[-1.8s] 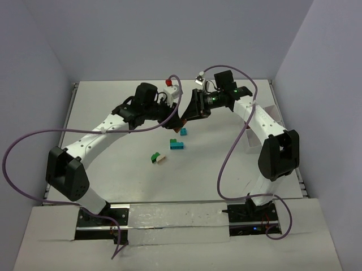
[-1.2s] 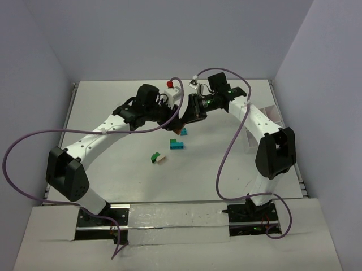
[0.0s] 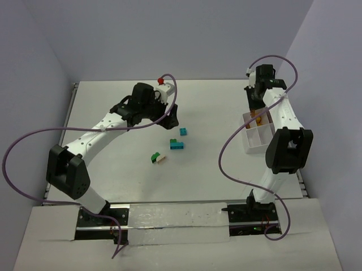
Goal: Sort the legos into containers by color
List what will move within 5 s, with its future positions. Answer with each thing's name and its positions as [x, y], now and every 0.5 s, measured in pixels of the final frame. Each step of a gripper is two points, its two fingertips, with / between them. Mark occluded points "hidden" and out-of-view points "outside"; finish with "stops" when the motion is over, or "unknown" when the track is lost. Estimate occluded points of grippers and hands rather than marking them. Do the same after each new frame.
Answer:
brown lego plate: [252, 112] [250, 119] [247, 123] [247, 123] hidden hidden [247, 123] stops
small teal lego brick: [183, 132] [183, 132] [183, 132] [183, 132] [183, 132] [183, 132] [183, 132] hidden hidden hidden [279, 129]
robot's left gripper: [165, 115]/[178, 124] [164, 115]/[178, 123] [162, 114]/[176, 122] [155, 116]/[169, 122] [138, 110]/[154, 111] [137, 111]/[152, 110] [137, 111]/[153, 111] [138, 111]/[154, 112] [153, 111]/[169, 117] stops
robot's right gripper: [251, 110]/[254, 109] [248, 114]/[251, 114] [241, 114]/[253, 112] [217, 113]/[232, 108] [182, 127]/[196, 123] [178, 132]/[190, 129] [179, 134]/[189, 131] [187, 134]/[193, 132] [258, 119]/[266, 117] [277, 130]/[285, 128] [277, 130]/[284, 128]

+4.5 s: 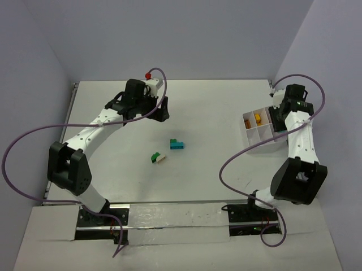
robot's left gripper: [153, 111]/[169, 116] [153, 112]/[169, 117] [154, 112]/[169, 117] [167, 119]/[176, 128] [170, 126]/[177, 135] [153, 117]/[161, 120] [153, 118]/[160, 121] [152, 118]/[160, 121] [152, 119]/[159, 121] [152, 120]/[159, 121] [156, 121]/[163, 122]
robot's right gripper: [277, 131]/[284, 129] [276, 130]/[285, 128] [274, 127]/[289, 123] [259, 121]/[274, 118] [226, 132]/[236, 127] [184, 145]/[188, 138] [178, 146]/[181, 139] [179, 147]/[181, 138] [180, 149]/[181, 141] [179, 148]/[180, 145] [194, 147]/[194, 142]

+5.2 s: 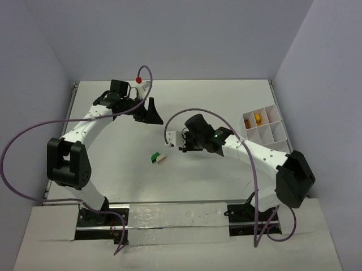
long teal lego brick: hidden hidden hidden [183, 146] [182, 147] [181, 148] [181, 148] [182, 150] [183, 154] hidden [258, 130]
small green lego brick: hidden [185, 141] [183, 138] [183, 142] [182, 143] [182, 145] [182, 145] [179, 139] [172, 127] [164, 115] [162, 114]
robot's left gripper: [155, 121]/[163, 122] [160, 125]/[169, 127] [171, 132]/[178, 134] [175, 137]/[180, 139] [176, 139]/[180, 140] [176, 141]/[179, 142] [177, 143]/[180, 143] [178, 143]/[180, 143] [169, 127]/[172, 127] [160, 114]/[163, 115] [159, 114]/[162, 114]
robot's right gripper: [190, 144]/[190, 140] [193, 148]/[192, 143] [190, 143]/[190, 139] [189, 146]/[189, 142] [188, 148]/[187, 143] [187, 148]/[187, 144] [187, 148]/[187, 144] [188, 149]/[187, 144] [187, 156]/[186, 151] [226, 133]/[228, 129] [261, 135]/[265, 133]

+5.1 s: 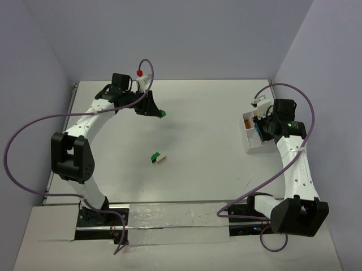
long teal lego brick: [258, 130] [257, 132] [269, 129] [277, 129] [278, 132] [275, 137] hidden hidden hidden [275, 137] [275, 137]
small green lego brick: [162, 113] [161, 112] [166, 110] [167, 110] [167, 110] [170, 113] [179, 127] [185, 144] hidden hidden hidden
robot's left gripper: [158, 114]/[162, 114] [158, 112]/[161, 113] [163, 109]/[166, 111] [163, 109]/[167, 110] [163, 109]/[167, 110] [166, 111]/[169, 112] [177, 128]/[178, 128] [183, 144]/[183, 143] [185, 148]/[186, 147] stops
robot's right gripper: [260, 135]/[265, 133] [260, 137]/[265, 135] [272, 132]/[277, 130] [279, 131]/[284, 129] [278, 131]/[287, 128] [271, 118]/[283, 113] [212, 129]/[218, 118] [195, 146]/[196, 132] [189, 153]/[189, 139] [188, 156]/[187, 143] [188, 149]/[188, 144]

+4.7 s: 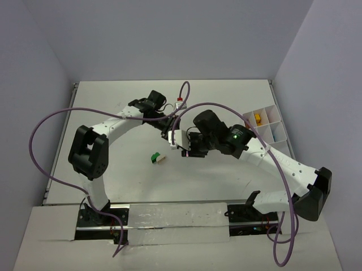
robot's left gripper: [186, 148]/[186, 147] [180, 143]/[182, 143] [152, 122]/[164, 125] [149, 122]/[162, 126] [148, 122]/[161, 126] [156, 130]/[167, 138] [159, 148]/[166, 154] [160, 153]/[166, 158] [162, 157]/[165, 160] [163, 159]/[165, 162] [161, 159]/[160, 162]
robot's right gripper: [188, 153]/[187, 144] [199, 148]/[199, 143] [262, 137]/[266, 134] [266, 134]/[270, 132] [264, 135]/[272, 132] [255, 127]/[272, 120] [252, 129]/[269, 122] [252, 131]/[268, 124] [251, 132]/[268, 124] [248, 128]/[264, 121] [225, 118]/[237, 111]

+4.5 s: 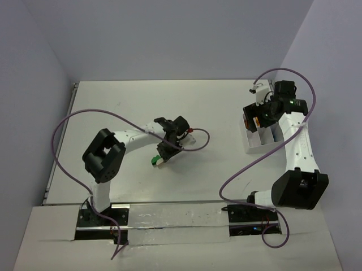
larger green lego brick: [156, 160] [160, 154] [164, 147] [167, 144] [169, 146] [168, 147] [169, 147] [169, 148] [171, 143] [211, 124] [246, 123]
beige lego plate: [161, 162] [164, 157] [167, 152] [169, 150] [170, 152] [170, 152] [170, 152] [170, 154] [170, 154] hidden hidden
robot's left gripper: [163, 159]/[165, 162] [161, 159]/[160, 162] [169, 152]/[167, 154] [176, 150]/[174, 152] [176, 151]/[174, 153] [176, 152]/[174, 154] [176, 153]/[174, 155] [177, 153]/[175, 155] [177, 155]/[176, 158] [175, 159]/[174, 162] [179, 123]/[181, 127]
robot's right gripper: [248, 128]/[264, 121] [225, 118]/[237, 111] [182, 136]/[194, 128] [169, 145]/[180, 137] [166, 147]/[174, 139] [168, 147]/[171, 143] [166, 152]/[173, 143] [168, 149]/[171, 145] [167, 143]/[171, 139] [189, 124]/[193, 121] [255, 123]/[261, 121]

